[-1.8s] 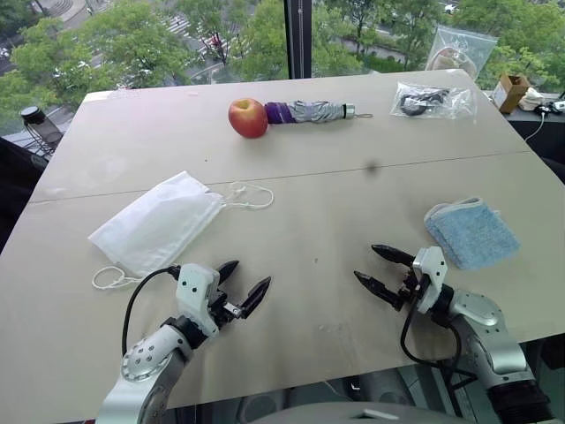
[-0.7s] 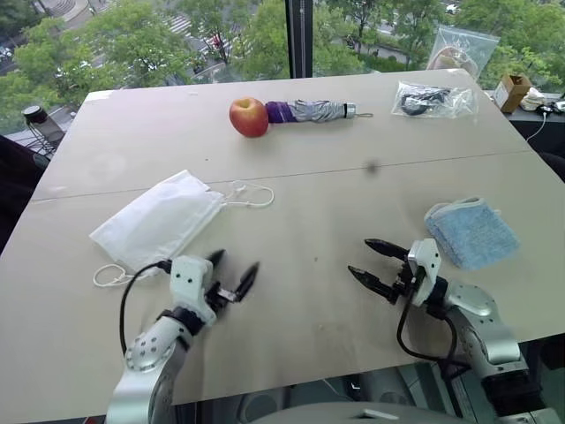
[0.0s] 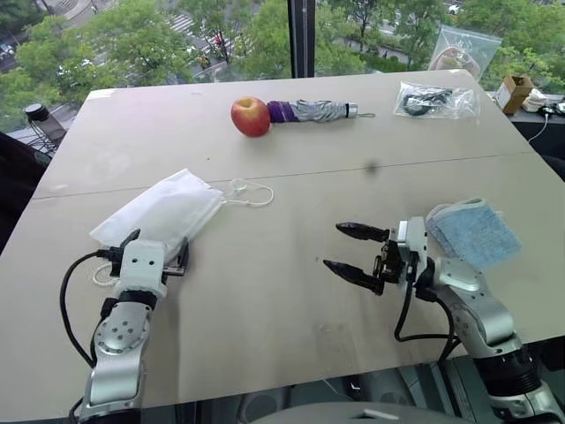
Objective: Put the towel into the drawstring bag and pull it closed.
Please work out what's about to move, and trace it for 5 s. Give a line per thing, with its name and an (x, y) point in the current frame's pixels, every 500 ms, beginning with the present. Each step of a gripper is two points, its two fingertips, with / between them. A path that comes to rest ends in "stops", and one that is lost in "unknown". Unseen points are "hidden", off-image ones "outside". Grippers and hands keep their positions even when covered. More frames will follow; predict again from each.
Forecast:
white drawstring bag: (157, 224) (156, 219) (154, 217) (152, 215) (152, 210) (154, 200) (156, 190) (154, 189) (177, 179) (203, 164) (212, 166)
left gripper: (139, 229)/(186, 236) (148, 229)/(165, 231) (157, 231)/(176, 236) (146, 232)/(176, 240) (135, 225)/(163, 233) (133, 213)/(154, 220) (131, 202)/(144, 208) (126, 195)/(141, 206) (157, 176)/(164, 179) (179, 148)/(185, 150) (195, 151)/(201, 152)
right gripper: (323, 260)/(335, 225) (322, 259)/(335, 225) (321, 258)/(335, 224) (319, 258)/(334, 223) (318, 258)/(334, 223) (318, 257)/(333, 223) (317, 257)/(333, 223) (316, 256)/(332, 221) (318, 247)/(335, 214) (393, 191)/(429, 168) (450, 214)/(492, 208)

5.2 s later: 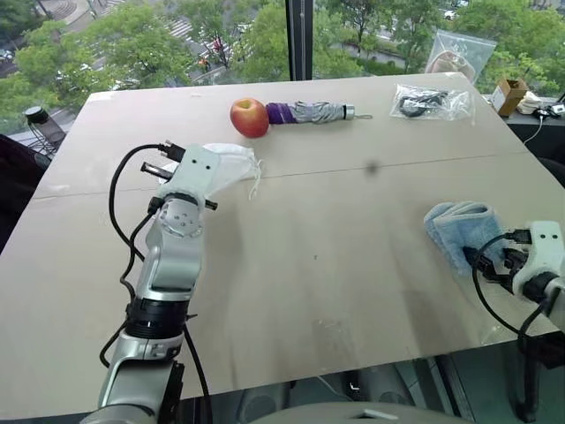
white drawstring bag: (210, 172) (202, 178) (204, 172) (231, 176) (258, 167) (270, 157) (281, 144) (294, 141) (289, 153) (282, 170) (281, 173)
folded blue towel: (465, 235) (451, 230) (367, 169) (307, 142) (285, 173) (282, 187) (293, 167) (301, 156) (290, 175) (286, 186) (286, 190)
left gripper: (201, 160)/(207, 162) (196, 163)/(201, 165) (198, 167)/(203, 169) (229, 167)/(231, 170) (251, 160)/(254, 163) (270, 163)/(272, 165) (283, 178)/(285, 181) (296, 192)/(298, 194) (271, 173)/(273, 175) stops
right gripper: (463, 247)/(503, 249) (460, 240)/(467, 240) (379, 180)/(382, 176) (322, 154)/(324, 150) (299, 185)/(301, 181) (292, 198)/(295, 195) (302, 180)/(305, 177) (310, 174)/(313, 170) (280, 188)/(284, 184) (304, 210)/(320, 191) (329, 196)/(335, 189)

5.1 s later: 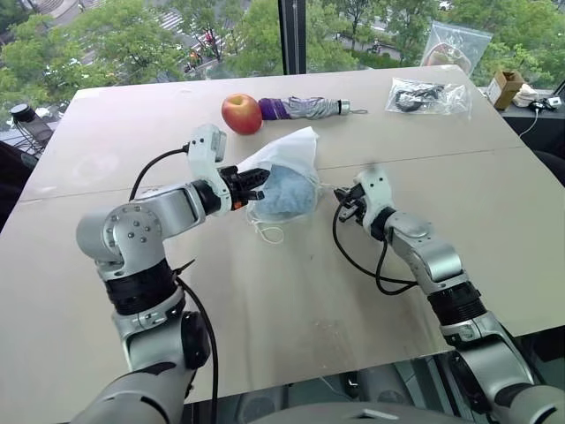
white drawstring bag: (282, 173) (276, 178) (288, 177) (285, 178) (283, 179) (268, 155) (260, 136) (263, 137) (268, 166) (268, 209) (267, 226)
folded blue towel: (286, 190) (282, 190) (294, 188) (291, 189) (290, 190) (263, 153) (248, 128) (257, 136) (262, 169) (267, 217) (270, 236)
left gripper: (268, 170)/(270, 172) (208, 146)/(230, 148) (243, 229)/(264, 238) (258, 217)/(282, 226) (266, 219)/(270, 221) (194, 151)/(198, 152) (136, 98)/(141, 99) (115, 94)/(120, 95) (115, 134)/(125, 138) (170, 197)/(189, 207) (167, 230)/(191, 242)
right gripper: (334, 192)/(336, 188) (333, 188)/(336, 185) (335, 189)/(337, 186) (335, 190)/(338, 187) (334, 191)/(336, 188) (381, 114)/(385, 111) (427, 59)/(433, 55) (454, 62)/(460, 59) (457, 117)/(464, 112) (400, 197)/(412, 183) (398, 218)/(411, 202)

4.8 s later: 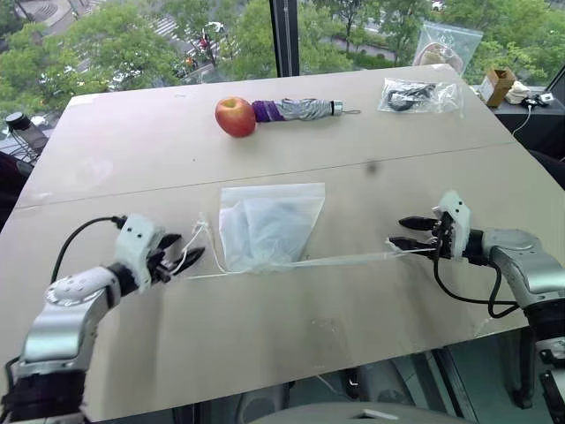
white drawstring bag: (267, 225) (268, 228) (268, 231) (274, 233) (280, 234) stops
folded blue towel: (267, 234) (273, 238) (276, 242) (285, 242) (294, 241) (298, 241) stops
left gripper: (182, 235)/(205, 247) (145, 223)/(170, 234) (110, 214)/(138, 223) (125, 223)/(152, 231) (141, 231)/(166, 240) (148, 234)/(174, 242) (153, 232)/(178, 239) (156, 230)/(181, 237) (168, 232)/(193, 238) (176, 232)/(201, 238) (183, 232)/(208, 238)
right gripper: (387, 239)/(398, 222) (415, 185)/(431, 173) (433, 154)/(450, 146) (434, 139)/(446, 133) (434, 124)/(442, 121) (434, 123)/(442, 114) (432, 133)/(443, 108) (435, 96)/(446, 67) (427, 132)/(432, 103) (417, 155)/(421, 127) (415, 171)/(420, 145)

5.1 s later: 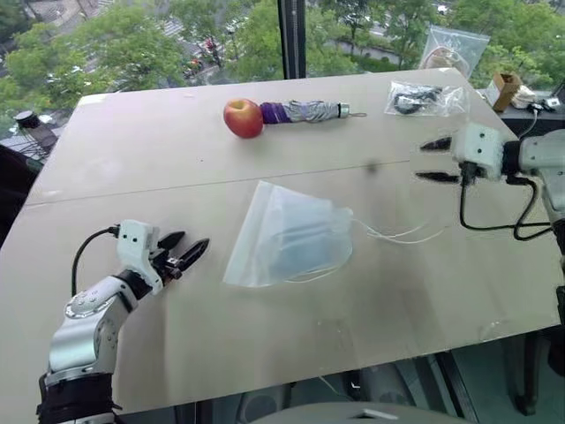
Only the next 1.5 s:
left gripper: (185, 231)/(209, 238) (184, 232)/(209, 238) (181, 237)/(207, 244) (175, 249)/(200, 258)
right gripper: (415, 174)/(419, 148) (415, 168)/(424, 150) (427, 180)/(439, 167) (447, 229)/(456, 214)

